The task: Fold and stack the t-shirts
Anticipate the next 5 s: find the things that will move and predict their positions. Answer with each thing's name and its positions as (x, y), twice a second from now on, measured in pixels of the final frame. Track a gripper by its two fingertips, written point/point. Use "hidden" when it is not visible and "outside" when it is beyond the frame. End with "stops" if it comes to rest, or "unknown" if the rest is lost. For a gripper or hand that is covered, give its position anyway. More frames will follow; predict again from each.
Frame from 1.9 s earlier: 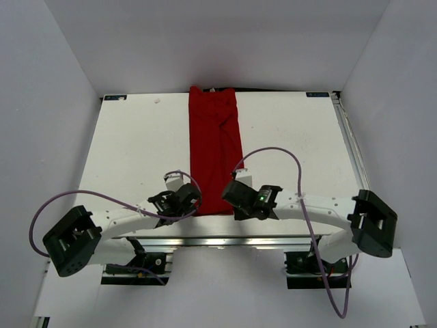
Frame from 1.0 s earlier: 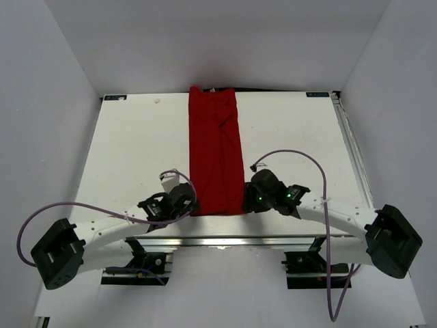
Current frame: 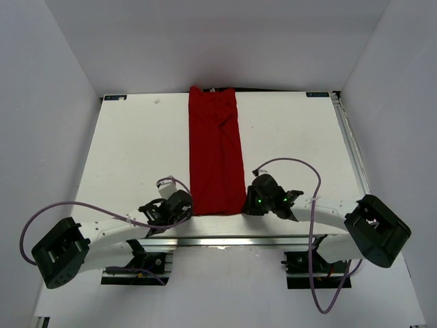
red t-shirt: (216, 153) (218, 156) (221, 166) (219, 154) (219, 145) (219, 144) (218, 142) (218, 140) stops
robot's left gripper: (191, 211)/(191, 211) (189, 208)/(189, 208) (199, 223)/(199, 223) (187, 180)/(187, 180) (185, 166)/(185, 166) (190, 155)/(190, 155) (188, 146)/(188, 146) (189, 138)/(189, 138) (184, 125)/(193, 122) (166, 136)/(178, 132) (169, 172)/(180, 165)
robot's right gripper: (242, 210)/(243, 210) (246, 216)/(246, 216) (250, 228)/(250, 228) (241, 197)/(241, 197) (244, 176)/(244, 176) (248, 162)/(248, 162) (244, 150)/(244, 150) (241, 143)/(241, 143) (241, 129)/(247, 129) (263, 135)/(279, 138) (248, 176)/(263, 179)

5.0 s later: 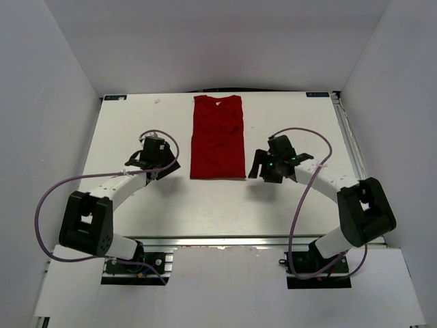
red t-shirt: (218, 139) (218, 139) (218, 139) (218, 139) (218, 139) (220, 144) (225, 161) (229, 174) (227, 168) stops
robot's left gripper: (168, 172)/(179, 165) (179, 173)/(190, 167) (182, 177)/(192, 172) (188, 176)/(194, 173) (193, 175)/(193, 175) (192, 178)/(192, 178) (203, 204)/(203, 204) (205, 203)/(205, 203) (201, 180)/(201, 180) (183, 158)/(183, 158) (194, 151)/(194, 151)
robot's right gripper: (250, 176)/(265, 179) (237, 179)/(251, 182) (235, 174)/(249, 177) (237, 174)/(248, 176) (242, 175)/(242, 175) (245, 179)/(245, 179) (252, 204)/(252, 204) (262, 210)/(262, 210) (259, 188)/(259, 188) (249, 173)/(249, 173) (255, 161)/(255, 161)

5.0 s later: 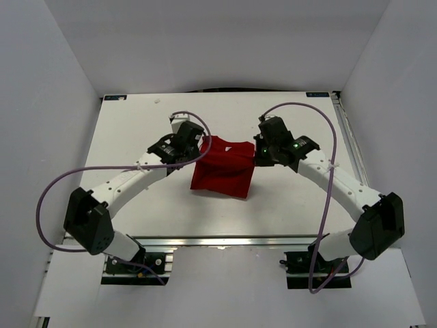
red t-shirt: (224, 167) (224, 165) (224, 163) (225, 158) (226, 156) (227, 155) stops
robot's left gripper: (193, 153)/(193, 153) (195, 138)/(195, 138) (199, 133)/(199, 133) (200, 135)/(200, 135) (187, 114)/(202, 110) (189, 125)/(197, 121) (196, 126)/(196, 125) (199, 125)/(200, 125) (203, 126)/(204, 125) (200, 129)/(201, 128) (188, 133)/(195, 130)
robot's right gripper: (255, 161)/(255, 161) (255, 152)/(255, 152) (255, 148)/(255, 148) (253, 144)/(253, 144) (251, 122)/(265, 125) (260, 127)/(267, 128) (256, 135)/(260, 135) (256, 137)/(257, 137) (255, 134)/(255, 134) (252, 129)/(255, 130) (258, 115)/(274, 116)

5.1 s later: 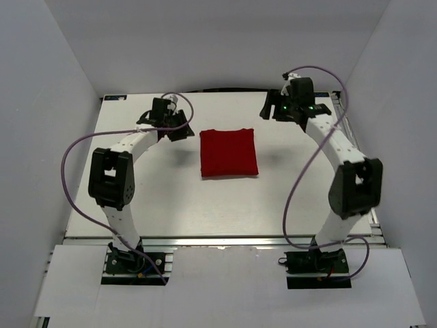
red t-shirt: (228, 153) (228, 153) (228, 153) (227, 153) (216, 150) (190, 138) (157, 126) (135, 118) (133, 117) stops
robot's left gripper: (187, 137)/(194, 134) (193, 155)/(201, 153) (199, 156)/(206, 155) (202, 156)/(202, 156) (190, 151)/(190, 151) (166, 139)/(166, 139) (134, 127)/(134, 127) (106, 124)/(106, 124) (102, 120)/(102, 120) (94, 125)/(109, 115) (66, 99)/(84, 86)
robot's right gripper: (261, 114)/(277, 115) (270, 135)/(287, 136) (271, 136)/(288, 137) (271, 136)/(288, 137) (271, 136)/(287, 136) (270, 135)/(286, 136) (269, 136)/(285, 136) (267, 136)/(283, 136) (265, 141)/(281, 141) (262, 146)/(278, 146) (263, 145)/(282, 144)

